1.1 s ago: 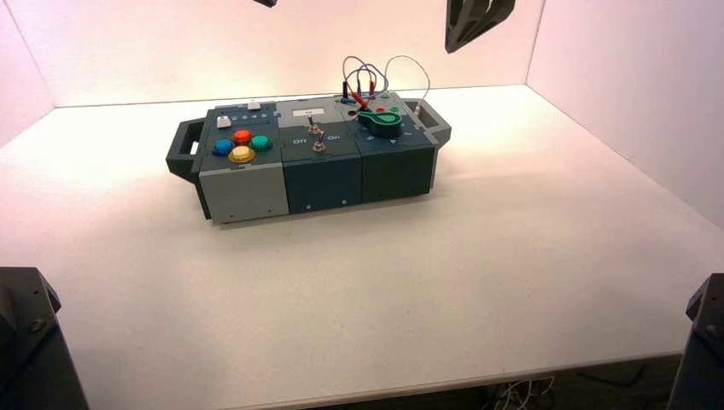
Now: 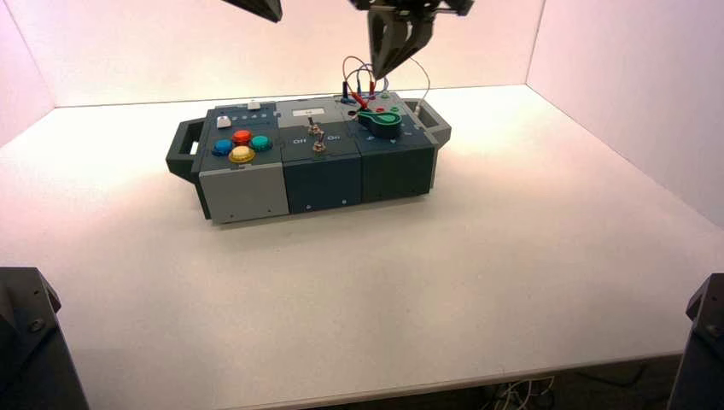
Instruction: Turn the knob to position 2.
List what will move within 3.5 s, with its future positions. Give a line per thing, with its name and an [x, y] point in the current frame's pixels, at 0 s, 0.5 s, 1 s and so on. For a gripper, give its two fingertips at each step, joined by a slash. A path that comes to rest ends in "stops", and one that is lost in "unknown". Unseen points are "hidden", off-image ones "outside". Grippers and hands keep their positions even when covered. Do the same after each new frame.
robot's left gripper: [268, 9]/[268, 9] [268, 3]/[268, 3] outside outside stops
robot's right gripper: [383, 66]/[383, 66] [355, 104]/[355, 104] [361, 116]/[361, 116] [369, 109]/[369, 109] [370, 105]/[370, 105] [378, 107]/[378, 107] [383, 109]/[383, 109] [390, 108]/[390, 108]

